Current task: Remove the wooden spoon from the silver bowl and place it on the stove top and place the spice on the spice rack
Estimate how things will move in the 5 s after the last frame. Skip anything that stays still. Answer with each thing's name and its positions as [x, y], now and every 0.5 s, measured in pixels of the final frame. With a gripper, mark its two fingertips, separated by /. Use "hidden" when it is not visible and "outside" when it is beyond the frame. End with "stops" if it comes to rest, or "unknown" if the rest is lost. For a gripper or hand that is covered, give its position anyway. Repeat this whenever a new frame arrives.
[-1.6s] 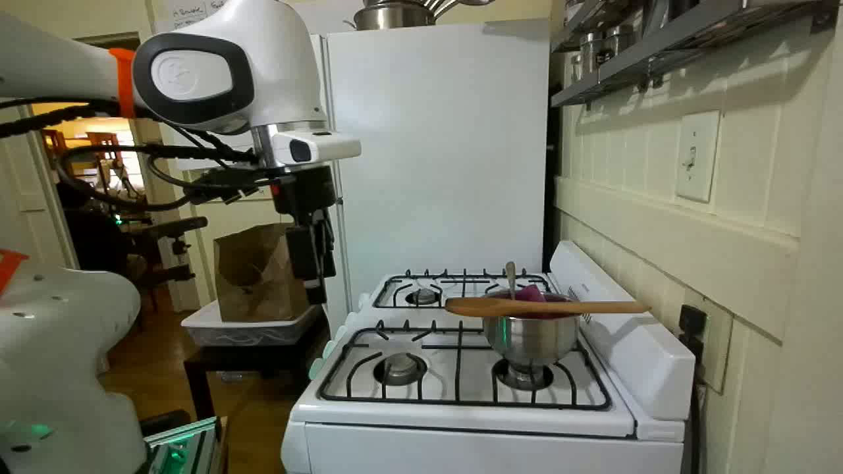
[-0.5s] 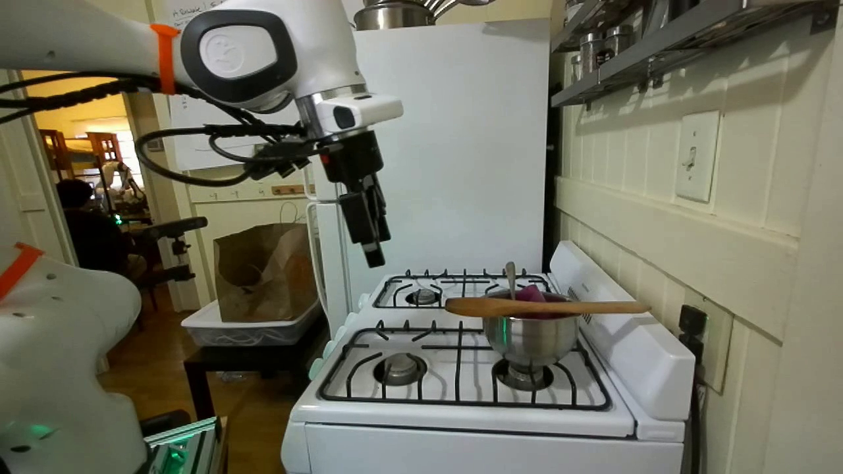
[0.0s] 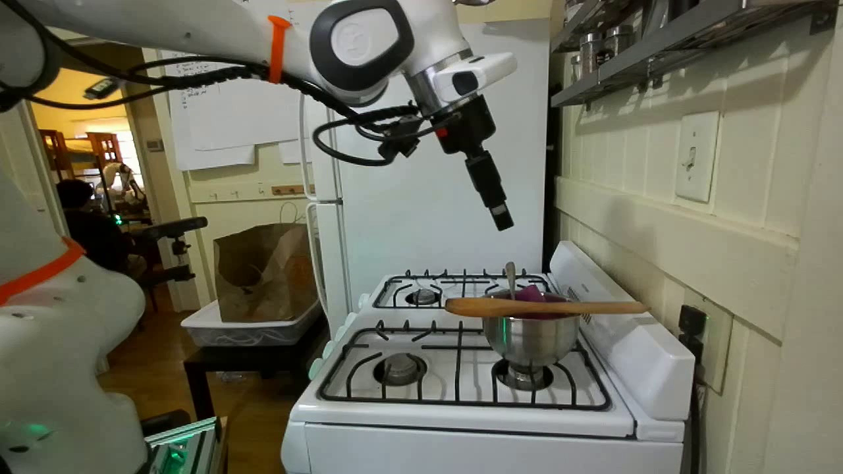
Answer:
wooden spoon: [541, 308] [541, 308] [541, 308] [541, 308] [541, 308] [541, 308] [541, 308] [542, 308] [543, 308] [542, 299] [520, 256]
gripper: [506, 228]/[497, 209] [549, 251]/[537, 236] [553, 251]/[540, 236] [565, 279]/[551, 260] [567, 298]/[555, 278] [568, 306]/[558, 289] [566, 313]/[558, 298] [563, 315]/[555, 302] [562, 319]/[556, 309] [560, 317]/[557, 312] [549, 262]/[544, 258]

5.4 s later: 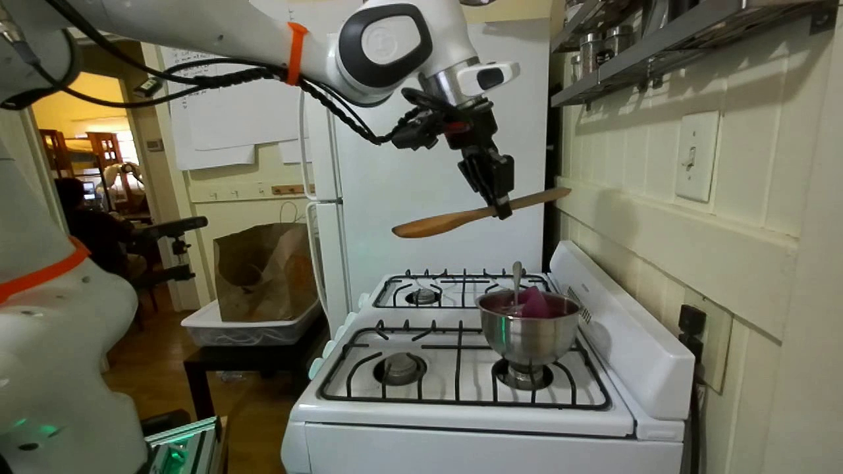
wooden spoon: [478, 213] [418, 190] [393, 198] [388, 217] [398, 228] [406, 232] [416, 245] [427, 261] [438, 276] stops
gripper: [507, 218]/[500, 217] [441, 186]/[434, 188] [416, 199]/[411, 200] [409, 221]/[404, 220] [416, 229]/[412, 228] [423, 235]/[419, 234] [443, 254]/[438, 252] [451, 271]/[447, 269] [457, 279]/[452, 277] [459, 283]/[454, 280] [462, 284]/[452, 278]

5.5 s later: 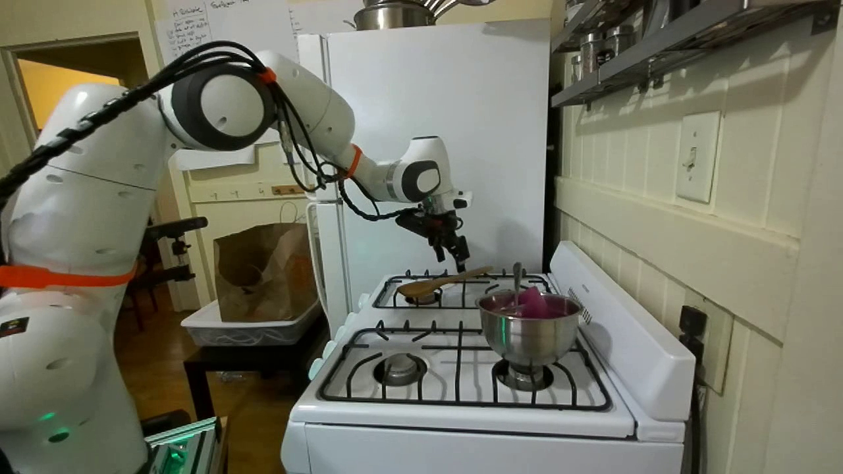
gripper: [462, 272]/[443, 263] [448, 233]/[431, 226] [460, 219]/[448, 210] [482, 224]/[467, 212] [487, 242]/[473, 232] [487, 241]/[472, 231] [487, 241]/[472, 231] [483, 246]/[471, 235] [472, 258]/[479, 246] [479, 276]/[501, 262] [493, 275]/[516, 260]

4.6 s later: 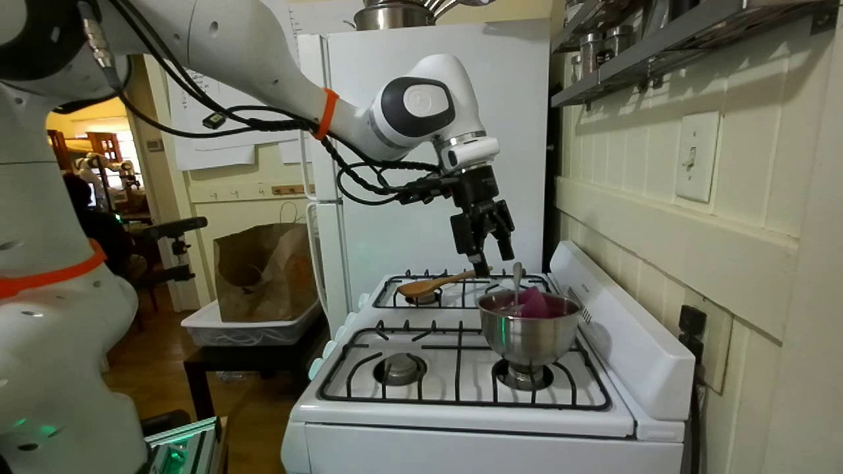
gripper: [486, 276]/[509, 261] [493, 276]/[516, 260] [494, 278]/[518, 262] [513, 286]/[531, 272] [514, 293]/[531, 280] [504, 302]/[522, 290] [504, 310]/[524, 298] [509, 319]/[529, 307] [513, 325]/[528, 315] [513, 310]/[528, 300] [506, 279]/[519, 269]

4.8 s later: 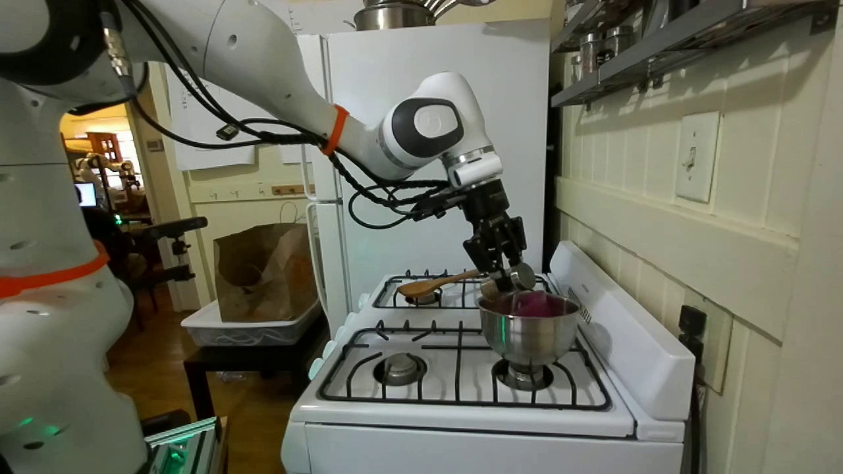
spice jar with silver lid: [508, 284] [517, 223] [520, 110] [527, 26] [540, 14] [556, 17] [576, 21] [592, 25] [601, 27] [611, 27] [618, 26]
gripper: [508, 291]/[521, 281] [519, 233]/[530, 223] [513, 111]/[518, 108] outside outside outside [593, 9]/outside [606, 13]/outside [613, 15]/[610, 0] [627, 22]/[621, 6] [641, 11]/outside

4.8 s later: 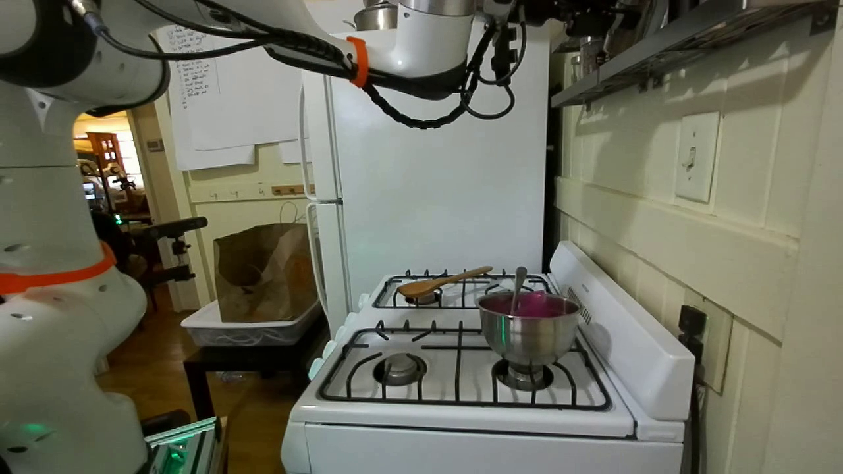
gripper: [638, 18]/[632, 3] [641, 10]/[630, 1] [630, 15]/[617, 12] [628, 14]/[613, 15] [630, 14]/[615, 18] [637, 13]/[622, 17] [643, 21]/[628, 26] [642, 18]/[618, 29] [638, 9]/[610, 27] [629, 16]/[601, 38] [605, 18]/[579, 45]

